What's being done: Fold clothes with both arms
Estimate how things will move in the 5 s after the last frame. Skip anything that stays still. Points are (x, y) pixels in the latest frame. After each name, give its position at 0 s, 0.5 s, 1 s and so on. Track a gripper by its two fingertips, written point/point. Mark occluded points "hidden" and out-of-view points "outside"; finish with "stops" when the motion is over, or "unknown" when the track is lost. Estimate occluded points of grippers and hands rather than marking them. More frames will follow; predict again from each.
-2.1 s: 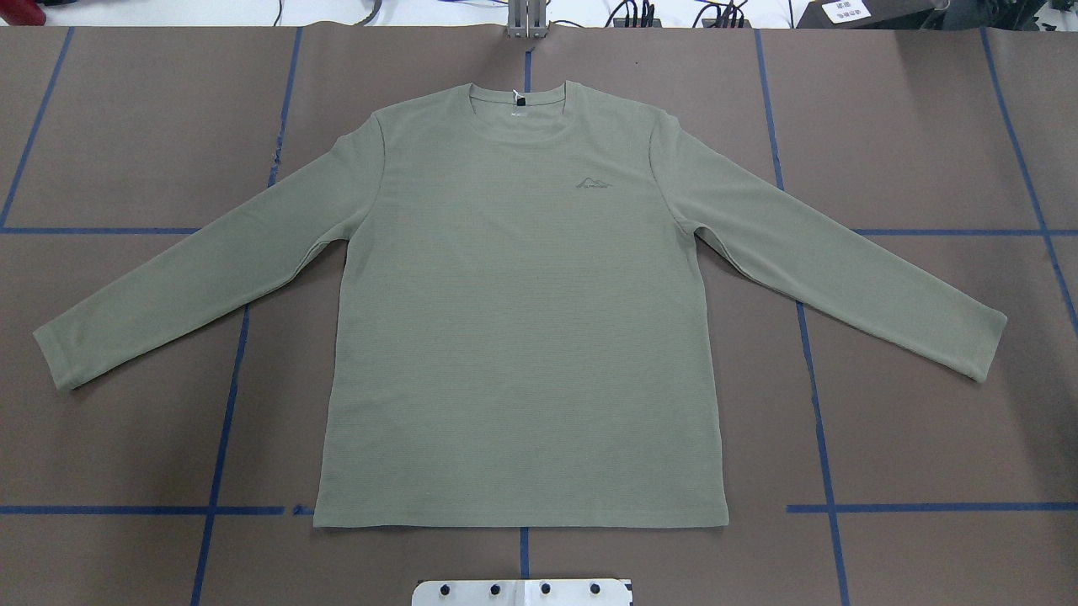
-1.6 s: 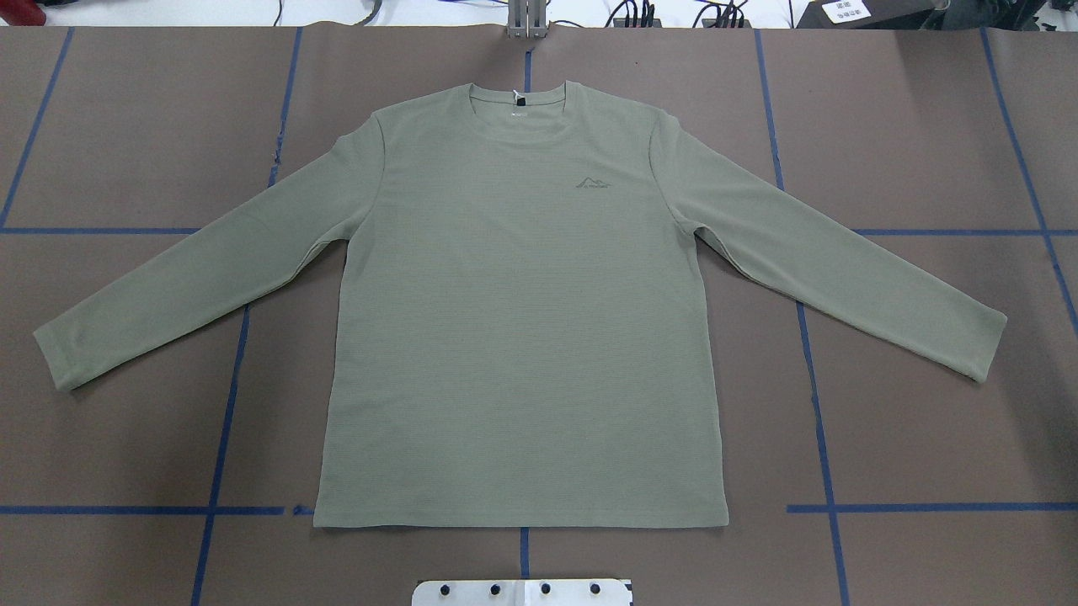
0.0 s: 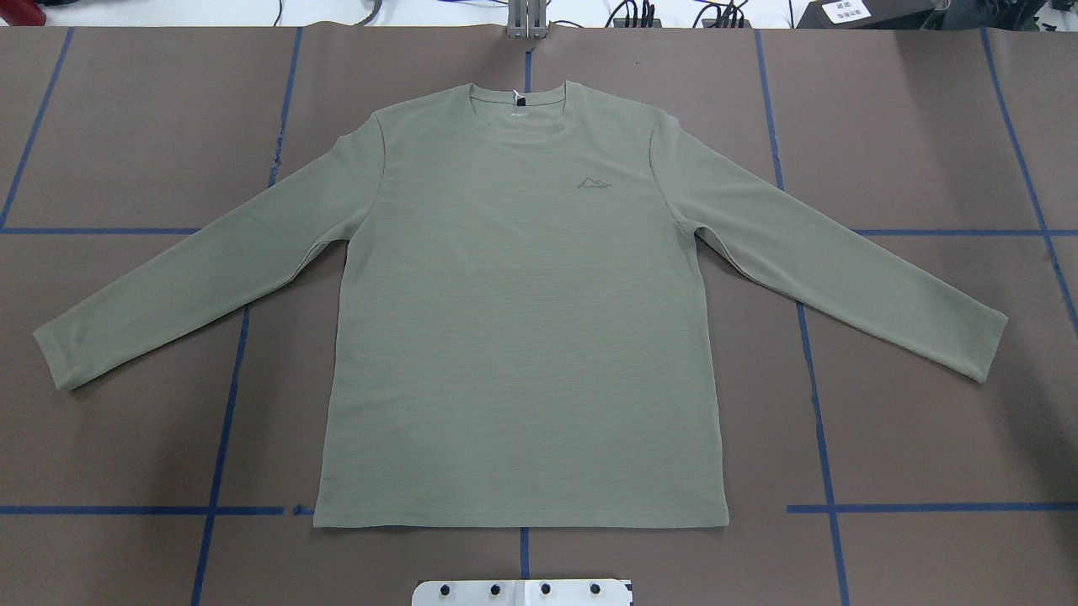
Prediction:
green long-sleeve shirt: (520, 301) (520, 301) (520, 301) (520, 301) (520, 301) (520, 301) (520, 301) (518, 301) (508, 300) (490, 303) (482, 305)
robot's right gripper: outside (985, 271)/(1044, 277) (943, 276)/(999, 290) (958, 290)/(1013, 309) (965, 300)/(1016, 318) (970, 306)/(1013, 322) (990, 320)/(994, 322) (972, 311)/(974, 311) (819, 259)/(821, 260) (606, 163)/(608, 164) (440, 175)/(442, 176)

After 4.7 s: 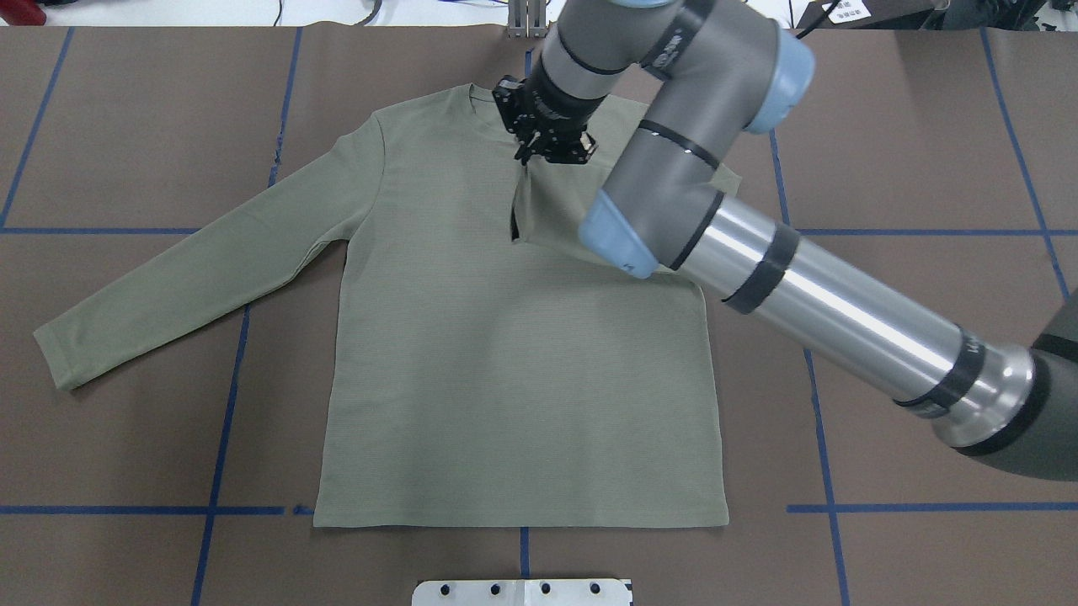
robot's left gripper: outside outside outside outside outside/(20, 268) (11, 300)/(62, 301) (20, 319)/(70, 321) (27, 333)/(73, 335) (36, 339)/(73, 341) (71, 333)/(72, 333) (108, 312)/(110, 312)
robot's right gripper: (526, 157)/(528, 158) (408, 186)/(410, 187) (369, 197)/(379, 202) (356, 166)/(415, 200) (567, 135)/(623, 175) (685, 143)/(742, 179) (698, 148)/(755, 184) (697, 148)/(754, 183) (695, 144)/(751, 180) (696, 144)/(752, 180) (712, 136)/(768, 172)

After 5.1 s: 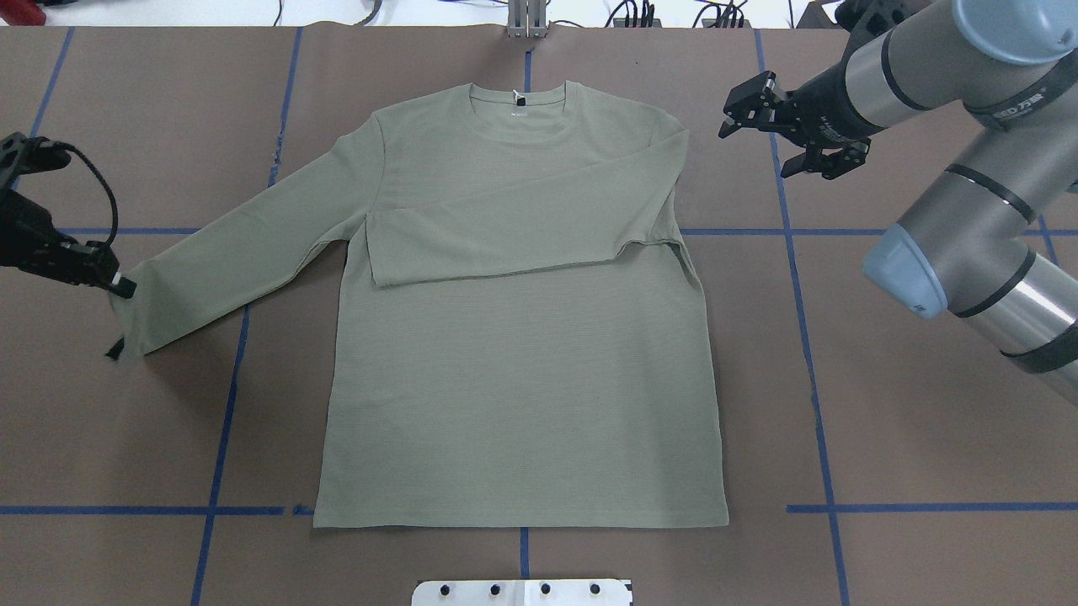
green long-sleeve shirt: (488, 305) (508, 309) (517, 313) stops
robot's left gripper: (134, 294)/(135, 294) (347, 243)/(348, 242) (548, 209)/(550, 208) (628, 190)/(629, 190) (650, 180)/(652, 180) (664, 187)/(682, 180) (590, 221)/(636, 204) (474, 275)/(520, 263) (407, 314)/(452, 303) (391, 325)/(441, 313) (390, 325)/(441, 313)
robot's right gripper: (726, 134)/(782, 170) (823, 140)/(880, 169) (873, 153)/(931, 180) (880, 154)/(938, 182) (880, 153)/(938, 181) (881, 154)/(939, 182) (855, 164)/(913, 194) (726, 285)/(783, 320) (682, 440)/(738, 477) (687, 496)/(737, 533) (695, 500)/(736, 531)

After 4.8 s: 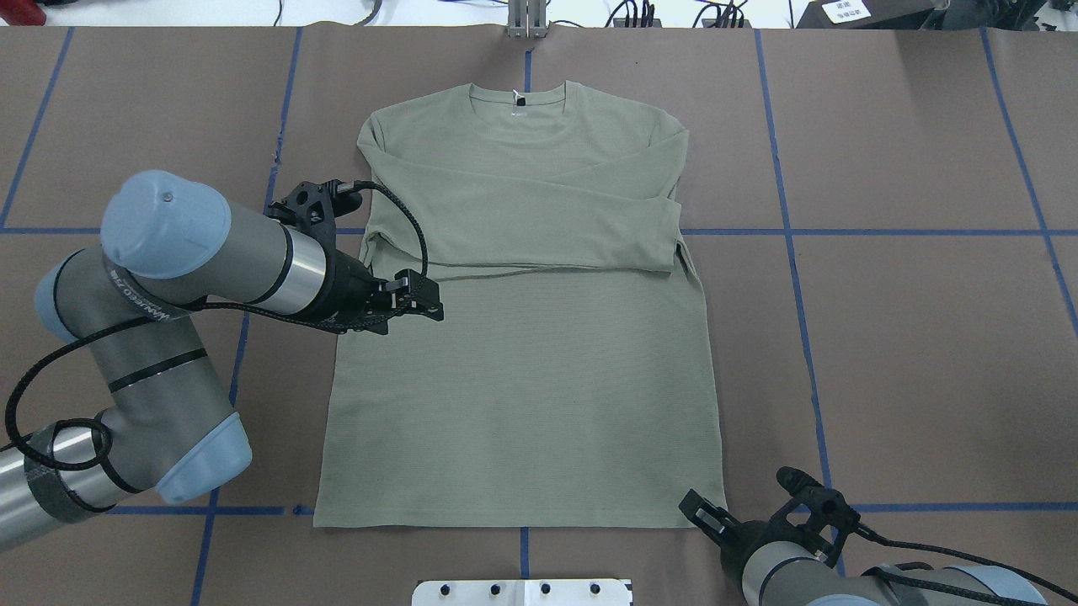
robot's left gripper: (390, 325)/(441, 313) (389, 325)/(440, 312) (384, 328)/(434, 315) (371, 417)/(421, 396) (317, 508)/(368, 485) (302, 547)/(353, 522) (301, 540)/(349, 517) (298, 537)/(343, 516) (322, 530)/(346, 518) (327, 517)/(328, 517) (334, 527)/(335, 526)
robot's right gripper: (692, 500)/(736, 533) (700, 502)/(736, 530) (714, 516)/(717, 518) stops

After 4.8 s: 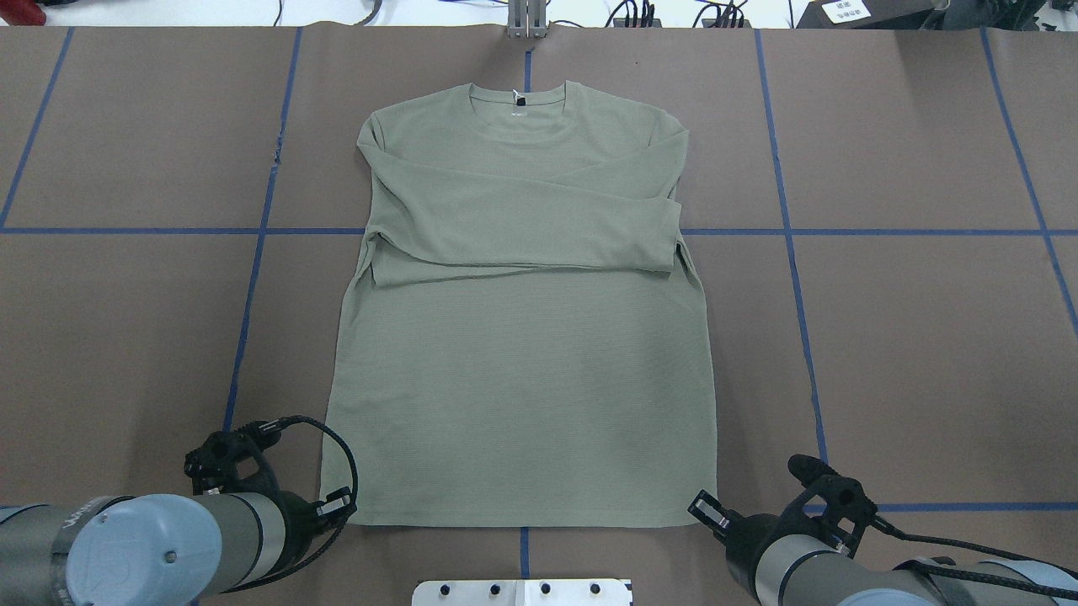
green long-sleeve shirt: (522, 315) (531, 339) (537, 351) (535, 310) (534, 257) (533, 239) (534, 232) stops
robot's left gripper: (333, 519)/(334, 519) (340, 550)/(341, 550) (337, 563)/(338, 562) (374, 390)/(374, 390) (353, 216)/(353, 216) (344, 172)/(344, 172) (357, 156)/(357, 155) (353, 148)/(354, 147) (345, 142)/(350, 140) (334, 134)/(358, 125) (333, 127)/(357, 118)
robot's right gripper: (706, 511)/(708, 512) (726, 541)/(728, 542) (754, 545)/(756, 546) (713, 393)/(715, 395) (716, 238)/(718, 239) (719, 172)/(721, 173) (715, 149)/(717, 150) (711, 163)/(713, 164) (704, 165)/(711, 168) (700, 173)/(722, 183) (702, 212)/(733, 229)

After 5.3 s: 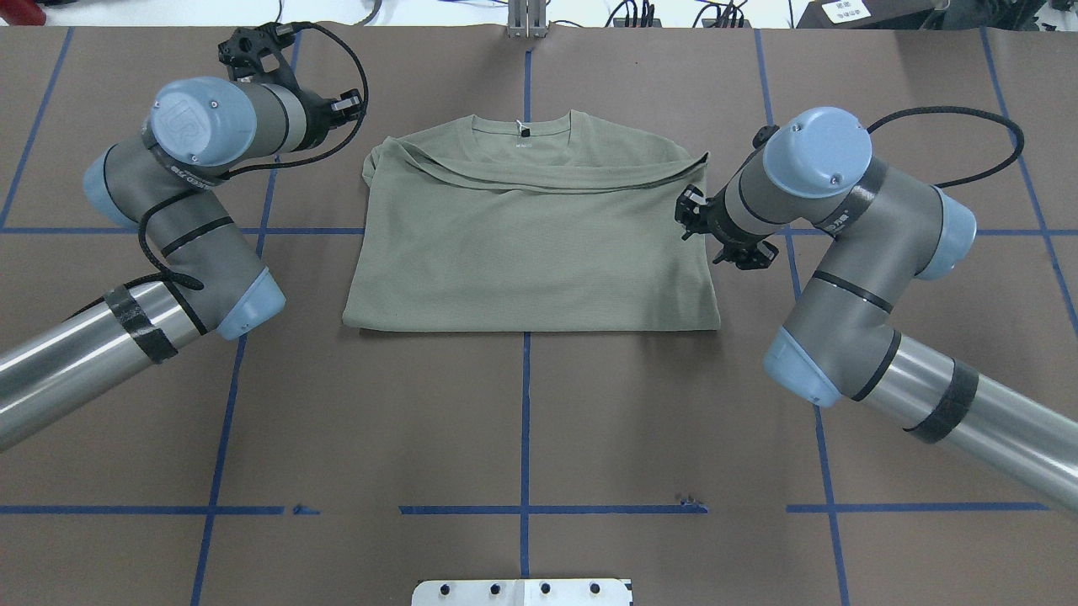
green long-sleeve shirt: (532, 229) (532, 229) (532, 229) (532, 229) (537, 236) (592, 303) (650, 404) (659, 426) stops
robot's left gripper: (335, 122)/(359, 113) (338, 119)/(362, 110) (337, 120)/(361, 111) (335, 121)/(359, 112) (337, 122)/(361, 113) (345, 148)/(371, 137) (351, 188)/(402, 157) (394, 285)/(446, 250) (423, 389)/(472, 354) (427, 414)/(472, 384) (426, 409)/(462, 385)
robot's right gripper: (690, 238)/(718, 259) (699, 299)/(726, 324) (698, 311)/(724, 335) (700, 313)/(721, 332) (716, 327)/(717, 329) (749, 449)/(750, 450) (780, 604)/(782, 604) outside (726, 402)/(781, 455) (721, 304)/(775, 350) (732, 293)/(786, 335)

